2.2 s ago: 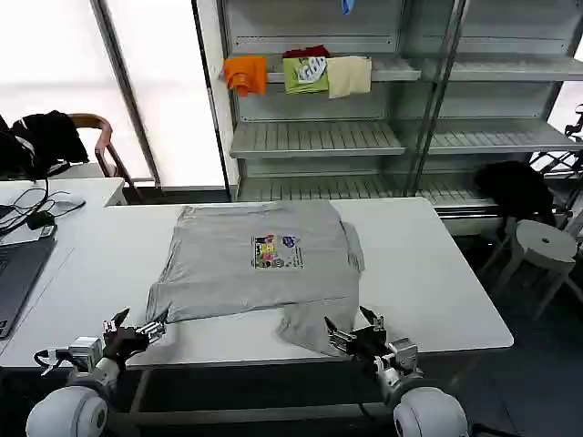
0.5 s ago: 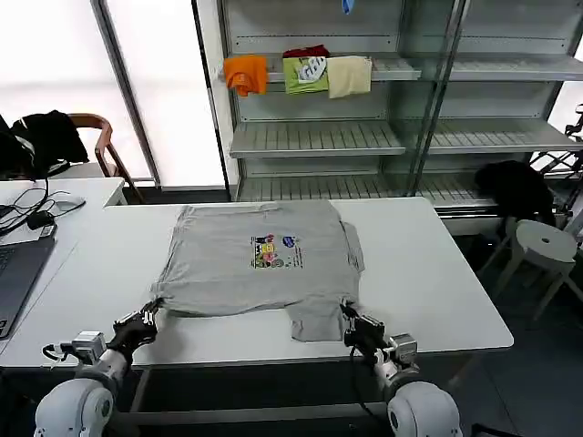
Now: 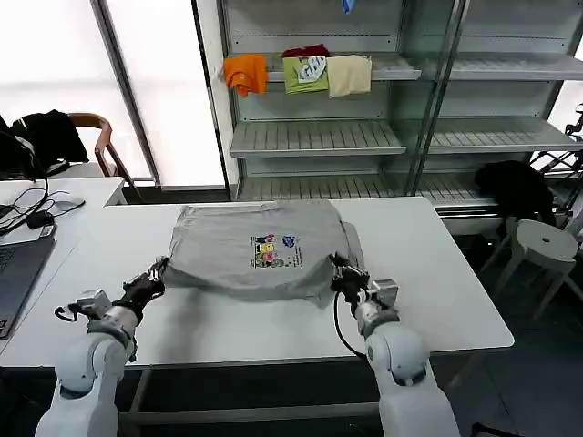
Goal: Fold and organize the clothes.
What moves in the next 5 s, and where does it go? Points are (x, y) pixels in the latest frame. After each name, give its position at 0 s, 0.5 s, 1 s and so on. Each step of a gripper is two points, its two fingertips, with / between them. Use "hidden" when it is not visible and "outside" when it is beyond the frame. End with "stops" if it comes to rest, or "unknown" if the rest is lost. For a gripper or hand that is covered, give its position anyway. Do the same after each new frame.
gray printed T-shirt: (263, 252) (261, 242) (261, 240) (261, 239) (261, 239) (261, 239) (261, 239) (260, 241) (258, 244) (256, 248) (255, 249)
robot's left gripper: (166, 251)/(166, 251) (166, 244)/(166, 244) (164, 245)/(174, 243) (155, 245)/(182, 240) (150, 257)/(179, 255) (148, 264)/(178, 263) (167, 268)/(167, 268) (166, 273)/(166, 273) (161, 279)/(161, 279) (165, 280)/(165, 280) (167, 280)/(167, 280)
robot's right gripper: (324, 235)/(324, 235) (326, 223)/(326, 223) (326, 219)/(332, 218) (320, 210)/(346, 207) (320, 233)/(347, 231) (342, 252)/(369, 249) (357, 257)/(357, 257) (356, 259)/(356, 259) (361, 269)/(361, 269) (342, 263)/(371, 259) (348, 263)/(348, 263)

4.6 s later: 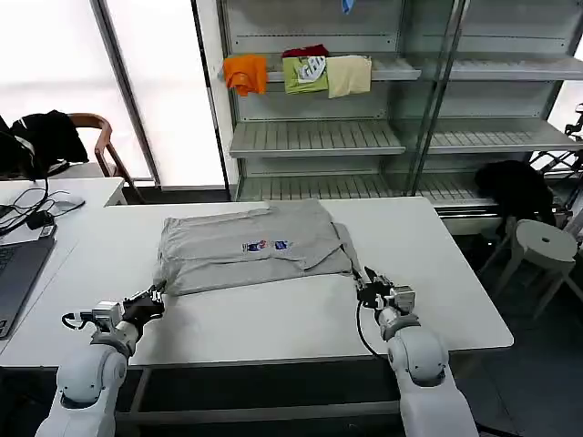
gray printed T-shirt: (255, 249) (255, 249) (256, 251) (257, 263) (256, 280) (254, 288) stops
robot's left gripper: (166, 280)/(166, 280) (168, 280)/(168, 280) (165, 283)/(165, 283) (157, 295)/(157, 295) (142, 320)/(142, 320) (118, 329)/(153, 325) (104, 288)/(141, 285) (150, 239)/(180, 239) (164, 238)/(191, 238) (161, 242)/(187, 242) (167, 248)/(175, 248)
robot's right gripper: (341, 260)/(369, 256) (348, 262)/(348, 262) (348, 266)/(348, 266) (351, 290)/(351, 290) (356, 315)/(356, 315) (352, 315)/(385, 308) (341, 265)/(376, 256) (313, 220)/(340, 214) (312, 220)/(336, 215) (307, 228)/(330, 223) (312, 231)/(316, 230)

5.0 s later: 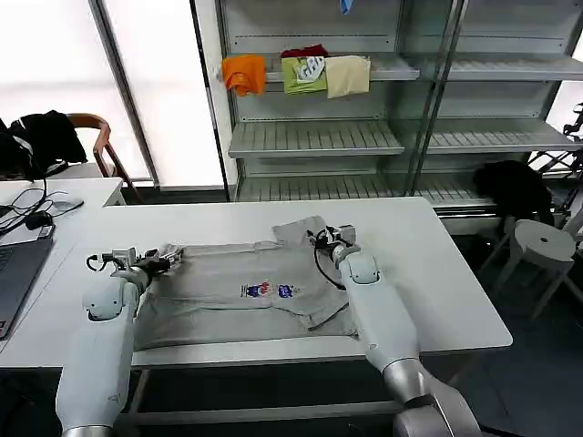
gray printed T-shirt: (254, 290) (253, 290) (250, 289) (247, 293) (246, 300) (246, 306) stops
robot's left gripper: (167, 248)/(175, 248) (171, 251)/(171, 251) (165, 238)/(165, 238) (158, 242)/(158, 242) (160, 261)/(160, 261) (157, 273)/(158, 273) (140, 280)/(166, 280) (133, 284)/(161, 284) (131, 289)/(161, 287) (151, 295)/(151, 295) (154, 295)/(154, 295)
robot's right gripper: (312, 231)/(316, 230) (312, 233)/(312, 233) (307, 218)/(307, 218) (300, 228)/(300, 228) (324, 247)/(324, 247) (323, 272)/(323, 272) (320, 290)/(349, 280) (353, 291)/(383, 281) (373, 257)/(407, 252) (380, 242)/(414, 240) (382, 239)/(416, 237)

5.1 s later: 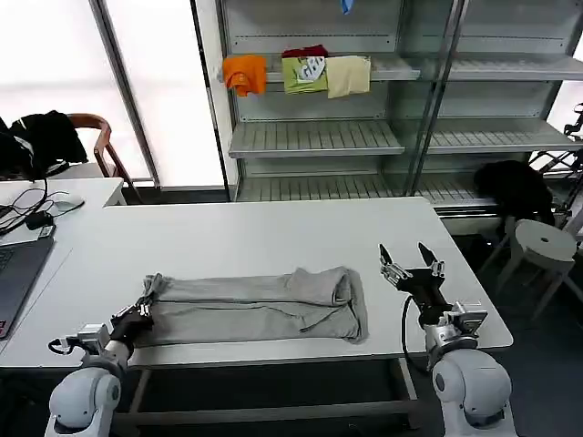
gray printed T-shirt: (247, 308) (215, 300) (142, 292) (176, 294) (186, 297) (197, 299) (203, 300) (203, 300) (203, 300) (204, 301) (190, 297)
robot's left gripper: (152, 291)/(152, 291) (120, 269)/(120, 269) (46, 243)/(46, 243) (136, 243)/(136, 244) (220, 266)/(220, 266) (236, 273)/(265, 285) (257, 282)/(286, 291) (210, 265)/(241, 270) (143, 271)/(174, 273) (137, 285)/(167, 285) (161, 296)/(162, 296)
robot's right gripper: (383, 238)/(417, 237) (385, 238)/(419, 237) (380, 238)/(414, 237) (380, 244)/(413, 242) (384, 248)/(417, 246) (379, 251)/(412, 249) (378, 252)/(411, 250) (375, 254)/(408, 252) (373, 257)/(404, 255) stops

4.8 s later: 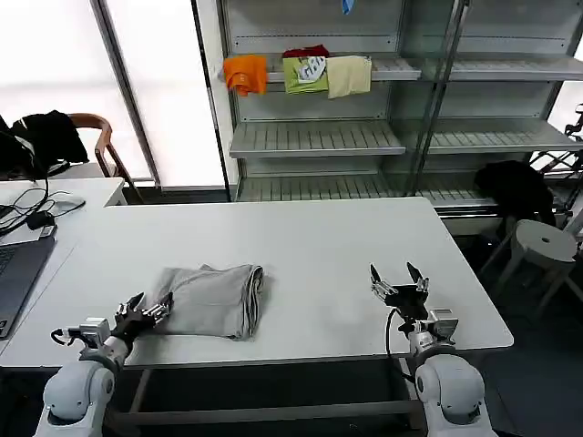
gray printed T-shirt: (204, 301) (169, 291) (133, 280) (93, 266) (101, 264) (167, 273) (224, 276) (245, 276) stops
robot's left gripper: (152, 293)/(165, 293) (164, 295)/(165, 295) (147, 280)/(148, 280) (49, 230)/(50, 230) (92, 229)/(93, 229) (210, 257)/(211, 257) (254, 252)/(283, 259) (263, 229)/(294, 236) (205, 232)/(238, 236) (177, 239)/(212, 240) (160, 246)/(194, 246)
robot's right gripper: (373, 259)/(404, 257) (374, 258)/(406, 256) (375, 258)/(407, 256) (371, 261)/(401, 259) (376, 270)/(406, 269) (382, 274)/(412, 273) (374, 270)/(405, 268) (328, 262)/(357, 259) (279, 264)/(303, 264) (284, 270)/(284, 270) (297, 260)/(297, 260)

